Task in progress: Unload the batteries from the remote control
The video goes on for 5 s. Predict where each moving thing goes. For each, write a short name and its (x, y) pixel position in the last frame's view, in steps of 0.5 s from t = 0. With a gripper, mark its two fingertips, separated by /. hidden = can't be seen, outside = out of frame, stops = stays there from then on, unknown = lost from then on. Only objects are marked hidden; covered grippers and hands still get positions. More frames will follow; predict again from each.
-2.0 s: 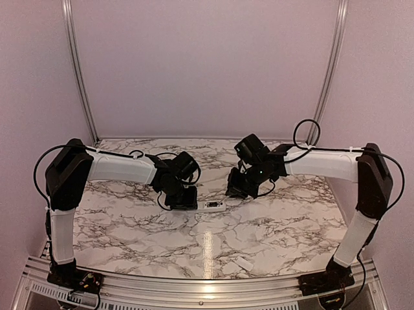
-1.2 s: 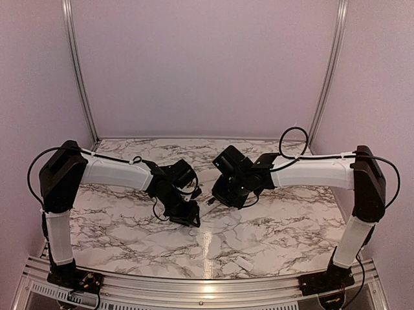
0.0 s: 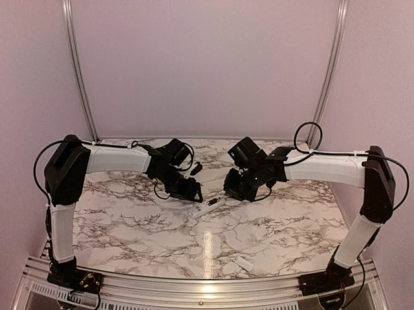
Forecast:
small black battery: (212, 201) (212, 201) (212, 201) (212, 200) (211, 200) (210, 198) hidden hidden (174, 197) (175, 197) hidden
thin clear-handled screwdriver: (226, 194) (222, 194) (221, 195) (220, 195) (219, 194) (217, 193) (217, 191) (224, 188) (232, 174) (237, 167) (254, 171)
robot's left gripper: (190, 199)/(202, 201) (191, 205)/(201, 207) (192, 206)/(202, 208) (192, 207)/(202, 208) (193, 207)/(202, 208) (194, 206)/(203, 206) (194, 208)/(203, 207) (185, 204)/(198, 204) (173, 172)/(196, 176) (156, 172)/(180, 175) (186, 199)/(208, 212)
robot's right gripper: (227, 193)/(229, 194) (222, 193)/(224, 194) (221, 193)/(223, 195) (220, 195)/(223, 196) (219, 195)/(221, 196) (217, 193)/(219, 193) (215, 190)/(218, 191) (224, 188)/(226, 188) (231, 173)/(233, 173) (236, 165)/(238, 165) (253, 172)/(255, 172)

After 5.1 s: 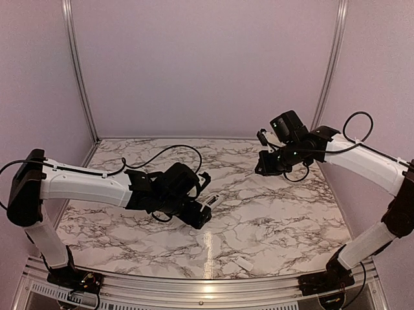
white remote control: (207, 207) (207, 207) (207, 207) (207, 207) (207, 207) (205, 204) (201, 199) (199, 197) (200, 199) (202, 200) (204, 202)
small black battery: (212, 201) (212, 201) (212, 201) (212, 201) (213, 201) (211, 199) (207, 195) (206, 193) (207, 196) (209, 199) (212, 203)
thin clear-handled screwdriver: (257, 172) (261, 172) (262, 174) (261, 176) (260, 176) (258, 172) (256, 168) (250, 170) (241, 174) (232, 180) (226, 189)
robot's left gripper: (189, 204)/(210, 217) (196, 204)/(216, 217) (189, 207)/(205, 218) (190, 211)/(204, 220) (192, 213)/(201, 220) (190, 210)/(198, 219) (180, 202)/(186, 213) (179, 197)/(185, 209) (180, 197)/(184, 210) (183, 197)/(184, 211) (185, 196)/(186, 210)
robot's right gripper: (256, 171)/(258, 171) (261, 171)/(263, 171) (264, 172)/(266, 172) (262, 174)/(264, 174) (260, 175)/(262, 175) (259, 171)/(262, 171) (256, 166)/(258, 166) (252, 168)/(254, 168) (243, 173)/(244, 173) (229, 185)/(230, 184) (227, 189)/(228, 188)

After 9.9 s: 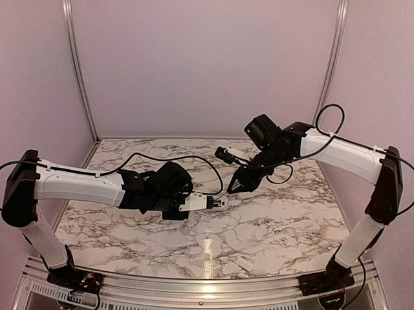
white remote control: (207, 205) (207, 205) (204, 207) (204, 208) (205, 207) (207, 203) (203, 193) (163, 175) (144, 178) (147, 187) (147, 187)
small black battery: (216, 205) (216, 207) (215, 209) (214, 238) stops
thin clear-handled screwdriver: (228, 192) (228, 194) (226, 197) (227, 198) (227, 197) (225, 190) (225, 177) (220, 165) (221, 165) (227, 168) (229, 170)
robot's left gripper: (189, 197)/(188, 211) (189, 197)/(188, 211) (189, 196)/(188, 211) (190, 196)/(188, 210) (190, 197)/(189, 211) (190, 198)/(192, 212) (182, 194)/(188, 207) (147, 180)/(158, 189) (130, 183)/(142, 186) (137, 195)/(148, 197) (137, 197)/(152, 198)
robot's right gripper: (229, 192)/(230, 191) (229, 195)/(230, 194) (225, 198)/(226, 197) (226, 199)/(227, 198) (226, 198)/(227, 197) (226, 189)/(227, 188) (227, 177)/(228, 177) (223, 164)/(224, 164) (223, 165)/(224, 165) (229, 167)/(231, 166) (232, 171)/(234, 171)

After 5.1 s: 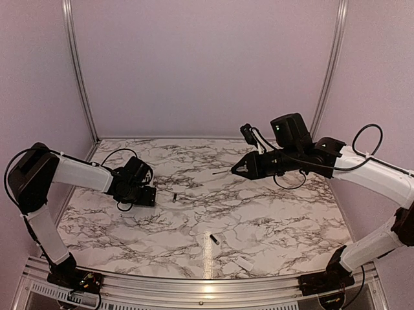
thin clear-handled screwdriver: (230, 170) (231, 170) (232, 170) (226, 171) (223, 172) (223, 171) (211, 171) (192, 170) (174, 170) (169, 180) (168, 188)
robot's left gripper: (134, 197)/(154, 199) (126, 175)/(150, 175) (116, 135)/(140, 137) (180, 143)/(193, 165) (222, 163)/(226, 180) (221, 174)/(222, 177) (219, 170)/(220, 173) (194, 161)/(196, 162) (175, 167)/(177, 167) (169, 179)/(171, 179) (166, 188)/(170, 188)
robot's right gripper: (232, 171)/(234, 170) (234, 169)/(236, 169) (235, 168)/(236, 168) (227, 170)/(228, 170) (224, 171)/(225, 171) (222, 172)/(223, 173) (228, 160)/(241, 164) (253, 149)/(274, 157) (256, 157)/(278, 165) (257, 159)/(279, 166) (256, 162)/(278, 168)

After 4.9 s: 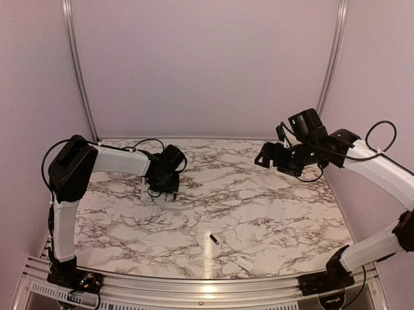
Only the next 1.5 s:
robot's left gripper: (167, 188)/(169, 188) (162, 187)/(175, 188) (138, 147)/(165, 145) (89, 151)/(116, 149)
robot's right gripper: (256, 161)/(278, 168) (256, 163)/(278, 169) (260, 142)/(283, 147) (268, 136)/(291, 142)

